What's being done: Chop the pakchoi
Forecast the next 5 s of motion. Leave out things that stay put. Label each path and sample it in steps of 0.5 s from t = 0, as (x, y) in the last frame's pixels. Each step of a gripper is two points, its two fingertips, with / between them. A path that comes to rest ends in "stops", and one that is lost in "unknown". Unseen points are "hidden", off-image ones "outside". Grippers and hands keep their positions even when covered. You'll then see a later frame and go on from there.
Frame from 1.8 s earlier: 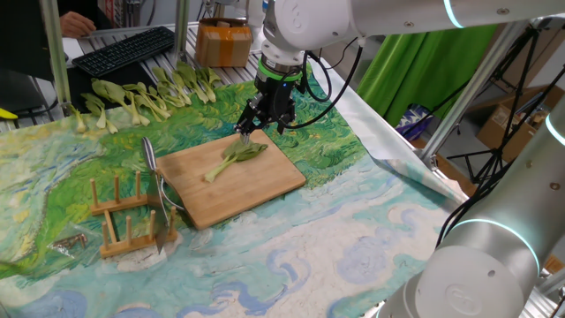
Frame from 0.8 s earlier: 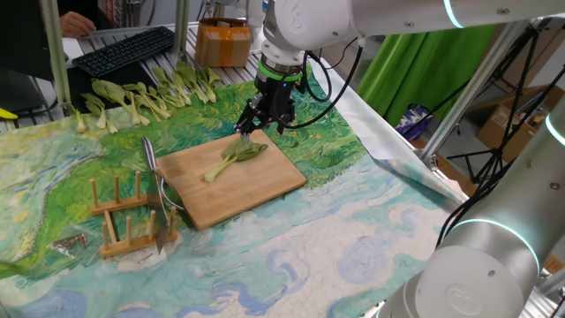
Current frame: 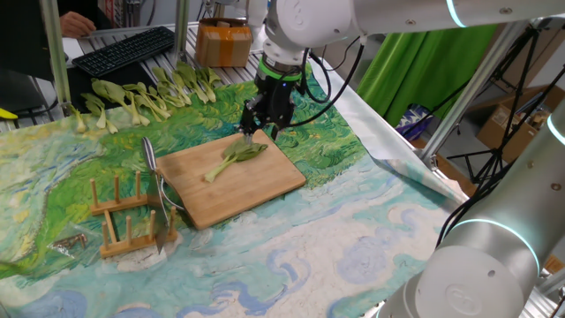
gripper: (245, 142)/(273, 136) (253, 142)/(262, 141) (256, 142)/(256, 142) (255, 143)/(255, 143) (254, 143)/(254, 143) (254, 144)/(254, 144) (252, 144)/(252, 144) stops

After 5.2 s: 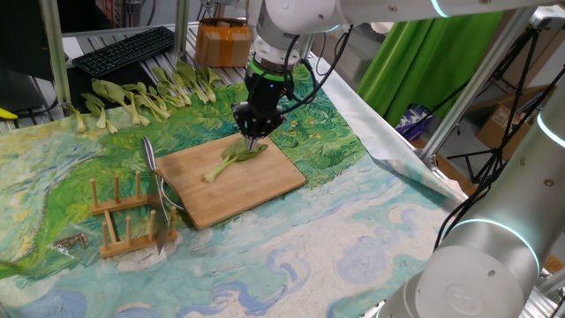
gripper: (246, 147)/(246, 147) (233, 156)/(233, 156) (220, 163)/(220, 163) (215, 164)/(215, 164) (210, 167)/(210, 167) (197, 171)/(205, 172) (196, 172)/(202, 172) (199, 172)/(199, 172) (193, 171)/(204, 173) (194, 172)/(203, 173) (199, 173)/(199, 173)

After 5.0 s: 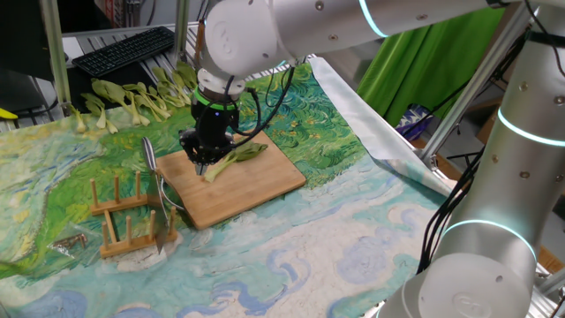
gripper: (199, 172)/(199, 172) (198, 172)/(198, 172) (182, 176)/(191, 177) (174, 183)/(183, 184) (162, 184)/(171, 185) (154, 183)/(163, 185) (150, 186)/(164, 188) (150, 191)/(167, 194) (149, 195)/(167, 198) (148, 198)/(166, 201) (147, 199)/(165, 203)

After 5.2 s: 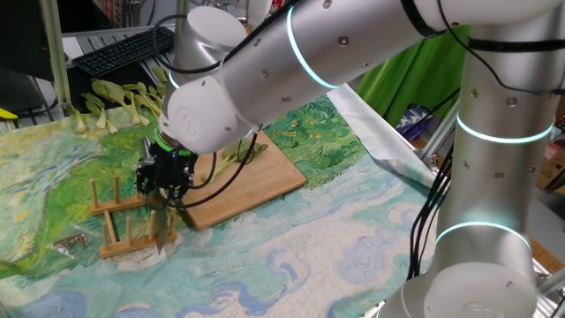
steel kitchen knife: (156, 198) (156, 198) (156, 198) (156, 198) (155, 198) (152, 197) (151, 194) (153, 182) (154, 170) (155, 160) (156, 154)
gripper: (147, 200)/(164, 203) (147, 201)/(164, 204) (146, 202)/(163, 205) (149, 204)/(158, 205) (152, 205)/(154, 206) (150, 203)/(151, 204) (149, 199)/(150, 199) (151, 190)/(152, 190) (152, 179)/(152, 179) (152, 169)/(152, 169) (155, 169)/(156, 169)

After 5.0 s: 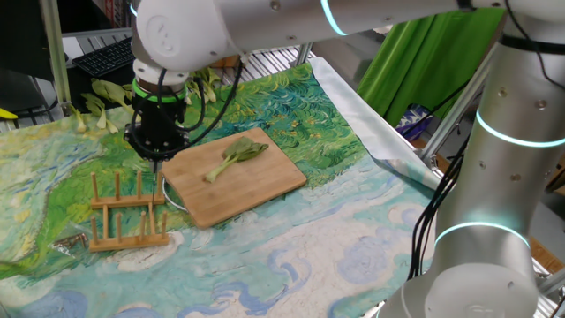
steel kitchen knife: (156, 154) (161, 148) (168, 142) (183, 138) (200, 140) (211, 147) (211, 148) (211, 150) (211, 154) (213, 156) (215, 157)
gripper: (155, 169)/(156, 169) (158, 164)/(159, 164) (166, 158)/(166, 158) (180, 151)/(180, 151) (194, 149)/(195, 149) (206, 151)/(206, 151) (206, 152)/(207, 152) (206, 155)/(206, 155) (206, 158)/(206, 158) (209, 159)/(210, 159) (210, 160)/(211, 160)

